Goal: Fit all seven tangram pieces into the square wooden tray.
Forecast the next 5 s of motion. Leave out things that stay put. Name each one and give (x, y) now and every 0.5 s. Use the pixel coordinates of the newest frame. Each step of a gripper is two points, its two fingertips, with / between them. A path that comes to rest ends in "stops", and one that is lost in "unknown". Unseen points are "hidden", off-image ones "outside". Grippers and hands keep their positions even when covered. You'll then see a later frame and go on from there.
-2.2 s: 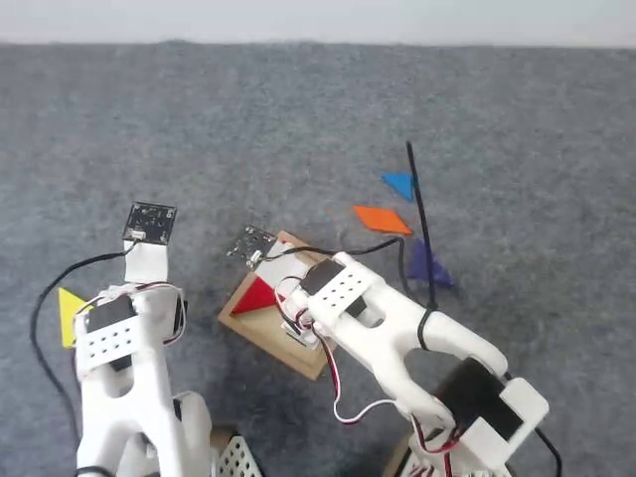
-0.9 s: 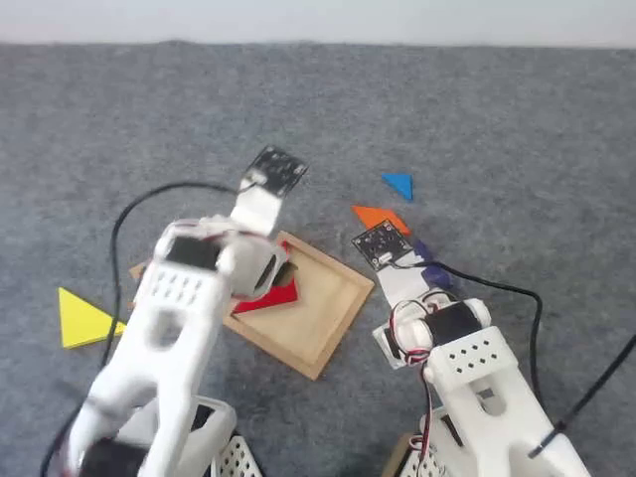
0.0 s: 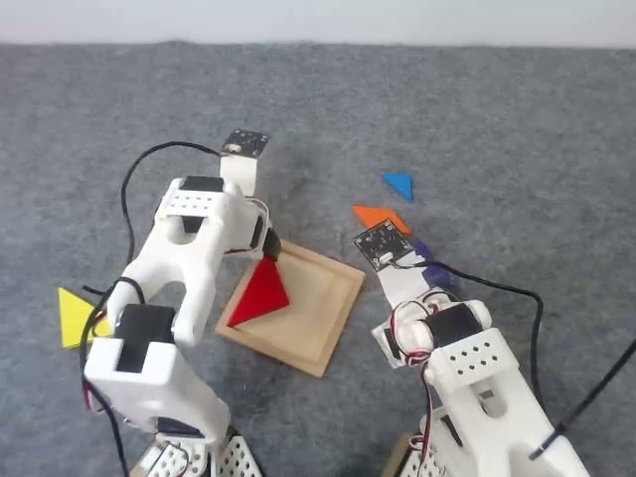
large red triangle: (260, 295) (250, 305) stops
left gripper: (243, 258)/(276, 260) (219, 270)/(255, 272) (189, 270)/(231, 271) (184, 291)/(227, 294) (182, 304)/(226, 307) stops
right gripper: (413, 333)/(429, 323) (417, 312)/(437, 303) (413, 282)/(441, 273) (417, 279)/(444, 265) (418, 277)/(445, 258) (418, 274)/(445, 256) (417, 273)/(444, 255) (413, 269)/(439, 254) (414, 272)/(437, 257) (416, 277)/(437, 261) (417, 282)/(437, 265)

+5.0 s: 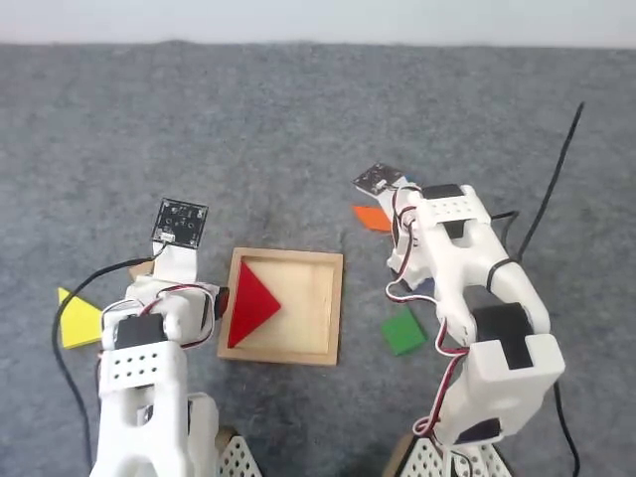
square wooden tray: (281, 306) (281, 306) (281, 306) (281, 306) (281, 306) (281, 306) (281, 306) (281, 306) (282, 307) (289, 313) (293, 317)
large red triangle: (250, 305) (250, 305) (250, 305) (250, 305) (250, 305) (250, 305) (250, 305) (250, 305) (251, 307) (257, 314) (261, 319)
purple triangle: (426, 276) hidden hidden hidden hidden hidden hidden hidden hidden hidden (326, 347)
left gripper: (183, 305)/(227, 309) (179, 305)/(223, 309) (175, 305)/(219, 308) (161, 309)/(205, 312) (152, 312)/(197, 314) stops
right gripper: (417, 282)/(437, 265) (401, 285)/(416, 265) (384, 288)/(394, 265) (357, 317)/(361, 293) (337, 342)/(336, 318) (328, 345)/(327, 321) (318, 338)/(326, 315) (311, 335)/(319, 312) (314, 337)/(315, 312) (317, 344)/(320, 320) (321, 336)/(328, 313)

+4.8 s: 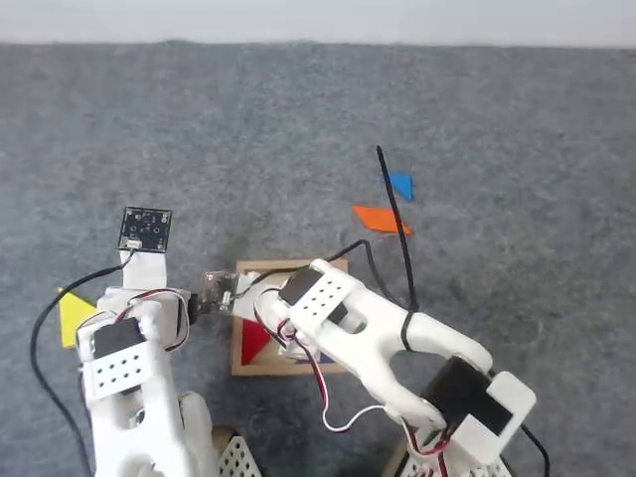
small tan triangle: hidden hidden hidden hidden (144, 273) (144, 273) hidden hidden hidden hidden (149, 292)
left gripper: (152, 312)/(197, 314) (152, 312)/(197, 314) (152, 312)/(197, 314) (114, 317)/(158, 318) (102, 308)/(144, 313) (129, 278)/(169, 297) (130, 274)/(168, 293) (130, 275)/(167, 296) (128, 286)/(166, 306) (127, 296)/(165, 317) (127, 300)/(162, 317)
right gripper: (318, 348)/(323, 324) (326, 319)/(336, 297) (391, 317)/(406, 301) (403, 308)/(421, 294) (410, 302)/(430, 289) stops

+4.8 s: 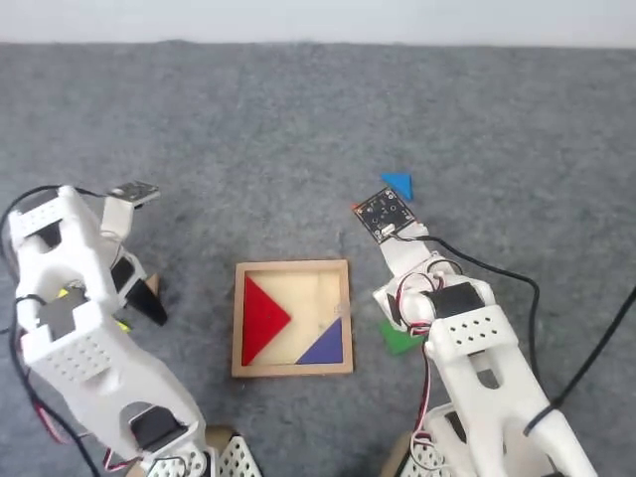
left gripper: (126, 302)/(164, 324) (128, 297)/(160, 307) (132, 295)/(168, 302) (134, 290)/(172, 296) (137, 288)/(178, 293) (137, 290)/(175, 296) (136, 293)/(169, 301) (134, 296)/(162, 305) (134, 296)/(159, 306) stops

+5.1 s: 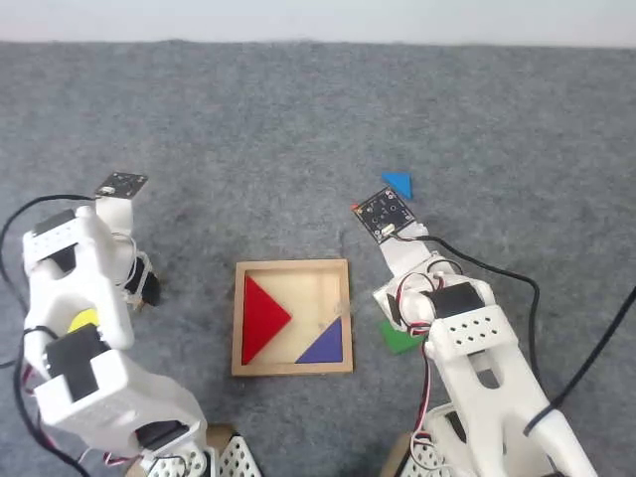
small tan triangle: (139, 294) (140, 295) (140, 295) (142, 295) (138, 299) (167, 295) (216, 307) (260, 335) (277, 347) stops
left gripper: (132, 296)/(156, 305) (125, 282)/(162, 291) (128, 286)/(164, 296) (131, 288)/(164, 297) (129, 293)/(153, 303) (158, 294)/(176, 304) (208, 305)/(218, 319) (256, 326)/(255, 347) (238, 310)/(249, 330) (178, 298)/(202, 306) (154, 302)/(179, 304)
right gripper: (410, 303)/(430, 290) (410, 303)/(430, 290) (410, 303)/(430, 290) (410, 303)/(430, 290) (410, 303)/(430, 290) (410, 303)/(430, 290) (413, 292)/(434, 282) (418, 274)/(441, 268) (420, 269)/(444, 264) (376, 308)/(395, 295) (326, 341)/(339, 321)

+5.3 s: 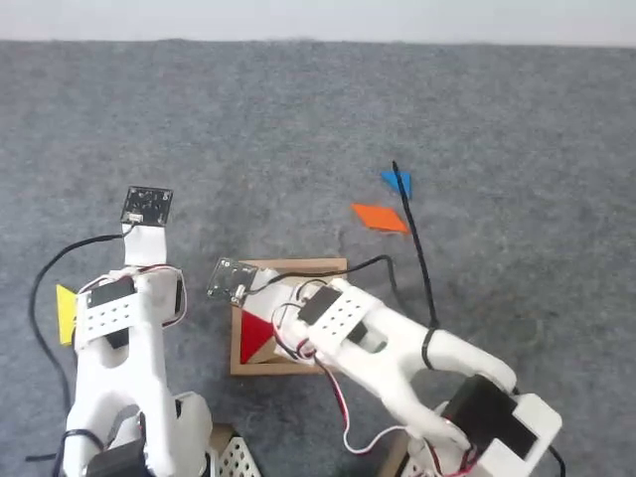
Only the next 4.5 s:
right gripper: (306, 348)/(316, 329) (299, 360)/(307, 341) (322, 339)/(333, 321) (398, 272)/(419, 256) (404, 294)/(431, 273) (398, 330)/(427, 307) (389, 344)/(418, 319) (389, 344)/(415, 321) (385, 330)/(411, 307) (335, 319)/(360, 295)

